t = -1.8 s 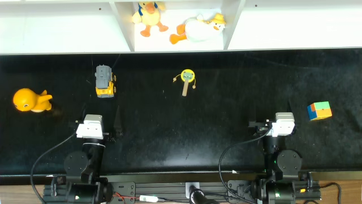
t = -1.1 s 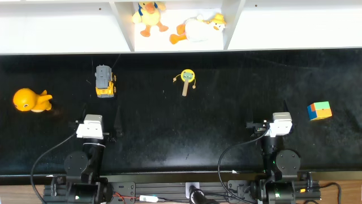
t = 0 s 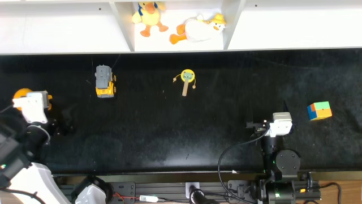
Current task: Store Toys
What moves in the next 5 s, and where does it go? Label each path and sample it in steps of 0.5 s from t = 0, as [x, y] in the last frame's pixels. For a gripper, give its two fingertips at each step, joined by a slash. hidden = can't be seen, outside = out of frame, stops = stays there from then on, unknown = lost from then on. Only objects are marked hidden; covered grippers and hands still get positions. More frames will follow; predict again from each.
orange dinosaur toy: [32, 100] [32, 100] [32, 100] [31, 100] [29, 96] [26, 75] [34, 49] [32, 46] [33, 43] [34, 40] [34, 37]
robot's left gripper: [49, 106]/[77, 105] [19, 124]/[48, 115] [10, 105]/[40, 101] [13, 107]/[42, 103] [23, 104]/[28, 103] [13, 73]/[18, 72] [26, 54]/[30, 53] [24, 47]/[28, 46] [30, 37]/[34, 36] [27, 42]/[31, 41] [27, 37]/[32, 36]

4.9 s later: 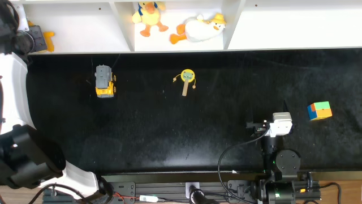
robot's left gripper: [28, 38]/[32, 37] [27, 35]/[32, 34] [27, 33]/[30, 32] [30, 39]/[33, 38] [28, 38]/[31, 38] [29, 38]/[32, 38] [29, 37]/[32, 36] [27, 36]/[33, 35] [14, 38]/[46, 32] [14, 39]/[46, 33] [13, 43]/[45, 36]

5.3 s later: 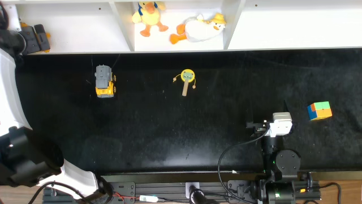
grey and yellow toy truck: [105, 82] [105, 82] [105, 82] [105, 82] [105, 82] [105, 82] [106, 82] [104, 75] [96, 54] [100, 40] [101, 37]
robot's left gripper: [10, 47]/[43, 39] [10, 48]/[43, 40] [4, 54]/[39, 45] [32, 82]/[65, 73] [80, 73]/[108, 70] [92, 78]/[118, 75] [101, 82]/[112, 81] [94, 78]/[107, 76] [87, 56]/[100, 54] [92, 38]/[104, 37] [85, 39]/[113, 36]

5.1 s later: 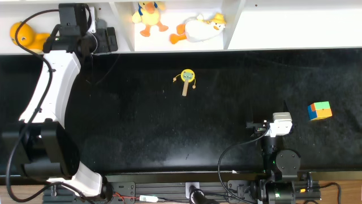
robot's left gripper: [85, 42]/[113, 39] [80, 73]/[110, 69] [87, 90]/[118, 93] [94, 104]/[123, 107] stops
robot's right gripper: [251, 102]/[284, 100] [251, 102]/[284, 100] [251, 102]/[284, 100] [251, 102]/[284, 100] [251, 102]/[284, 100] [251, 102]/[284, 100] [238, 105]/[268, 102] [185, 100]/[213, 99] [173, 94]/[199, 94] [181, 89]/[192, 89] [186, 92]/[189, 92]

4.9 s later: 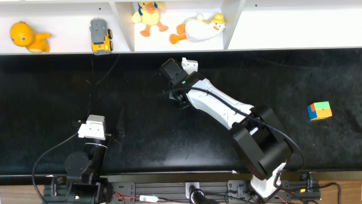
yellow rattle drum: hidden hidden hidden [253, 59] hidden hidden [257, 32] stops
robot's right gripper: [185, 90]/[189, 91] [202, 99]/[206, 99] [251, 98]/[255, 98] [255, 58]/[259, 58] [255, 42]/[259, 41] [249, 45]/[262, 42] [250, 93]/[281, 88] [256, 111]/[289, 107] [253, 102]/[286, 99] [297, 117]/[330, 118] [320, 125]/[352, 127]

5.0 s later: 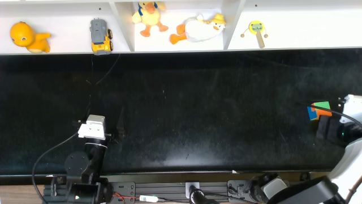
colourful puzzle cube: [320, 111] [320, 111] [320, 111] [317, 110] [317, 100] [324, 66] [320, 42] [316, 36] [311, 35] stops
robot's right gripper: [320, 125]/[352, 127] [314, 121]/[343, 121] [304, 112]/[329, 112] [309, 112]/[325, 113] [308, 102]/[321, 104] [322, 65]/[338, 67] [315, 42]/[329, 43] [300, 36]/[325, 38] [300, 64]/[331, 68] [264, 92]/[295, 93] [256, 103]/[287, 104]

